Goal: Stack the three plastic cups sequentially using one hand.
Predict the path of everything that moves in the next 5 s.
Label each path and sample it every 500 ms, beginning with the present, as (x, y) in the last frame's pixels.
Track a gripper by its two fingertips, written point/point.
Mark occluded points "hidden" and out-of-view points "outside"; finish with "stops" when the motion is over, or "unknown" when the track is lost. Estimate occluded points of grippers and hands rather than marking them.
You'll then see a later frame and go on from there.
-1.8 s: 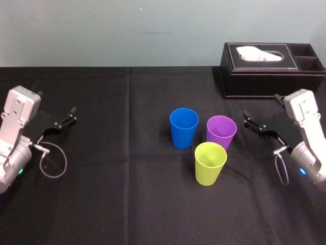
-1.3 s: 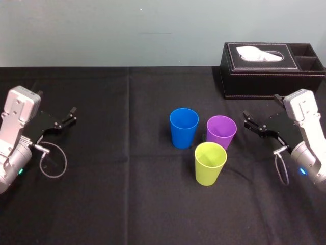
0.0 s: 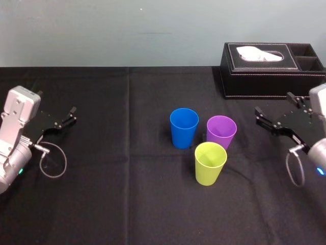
robot's right gripper: (256, 108)/(286, 96) (270, 145)/(298, 129) (253, 189)/(276, 167) (226, 195)/(248, 172) (210, 193)/(232, 171) (202, 180)/(226, 159) (196, 174)/(220, 155) (194, 169)/(220, 151) (190, 164)/(216, 146) (192, 164)/(218, 148) (194, 163)/(216, 149)

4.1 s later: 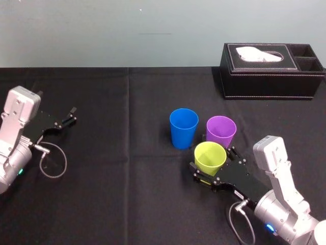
lime green plastic cup: (209, 162) (210, 162) (211, 161) (212, 160) (213, 158) (213, 147) (213, 130) (209, 110) (197, 101) (187, 100) (185, 99)
robot's right gripper: (190, 164)/(216, 147) (192, 165)/(218, 148) (194, 162)/(215, 149) (195, 162)/(214, 150) (198, 160)/(217, 148) (196, 150)/(215, 135) (195, 132)/(215, 116) (191, 112)/(212, 97) (178, 102)/(199, 86) (169, 103)/(190, 89) (169, 100)/(189, 88)

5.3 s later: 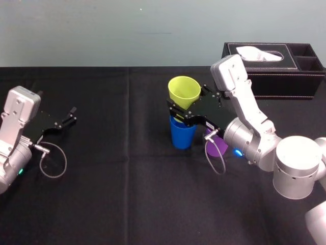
lime green plastic cup: (184, 99) (183, 100) (183, 102) (183, 104) (183, 108) (182, 111) (181, 115) (180, 122) (181, 124) (181, 124) (183, 125)
robot's right gripper: (168, 100)/(188, 87) (168, 101)/(189, 89) (168, 103)/(188, 91) (169, 105)/(189, 93) (168, 109)/(188, 97) (167, 112)/(187, 101) (166, 114)/(186, 103) (164, 116)/(189, 101) (164, 115)/(190, 100) (171, 107)/(198, 91) (208, 115)/(235, 99)

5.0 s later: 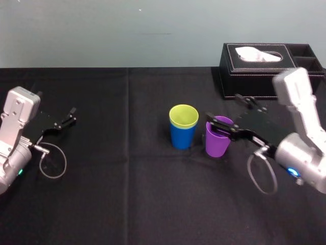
purple plastic cup: (220, 135) (220, 135) (220, 135) (220, 135) (220, 135) (220, 135) (220, 135) (220, 135) (220, 136) (219, 136) (219, 128)
robot's right gripper: (208, 115)/(235, 99) (232, 139)/(258, 123) (227, 160)/(252, 144) (221, 160)/(246, 146) (210, 153)/(236, 139) (205, 146)/(231, 133) (206, 141)/(232, 130) (205, 138)/(231, 127) (204, 137)/(231, 126) (207, 136)/(228, 127) (209, 129)/(229, 120)

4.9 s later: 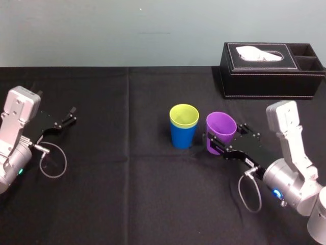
purple plastic cup: (221, 132) (213, 109) (200, 95) (189, 93) (186, 95) (186, 98) (186, 103) (186, 109) (186, 113) (184, 117) (184, 119)
robot's right gripper: (209, 132)/(229, 124) (205, 106)/(225, 97) (187, 92)/(207, 82) (176, 94)/(196, 83) (173, 94)/(193, 83) (175, 97)/(194, 86) (175, 103)/(194, 93) (175, 109)/(195, 99) (175, 113)/(194, 103) (174, 115)/(195, 104) (171, 116)/(197, 102)

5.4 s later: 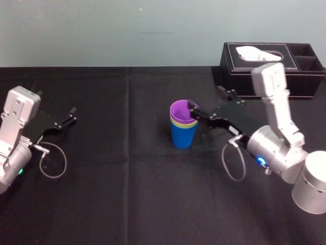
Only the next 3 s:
robot's right gripper: (189, 102)/(217, 90) (223, 105)/(253, 98) (226, 117)/(255, 109) stops

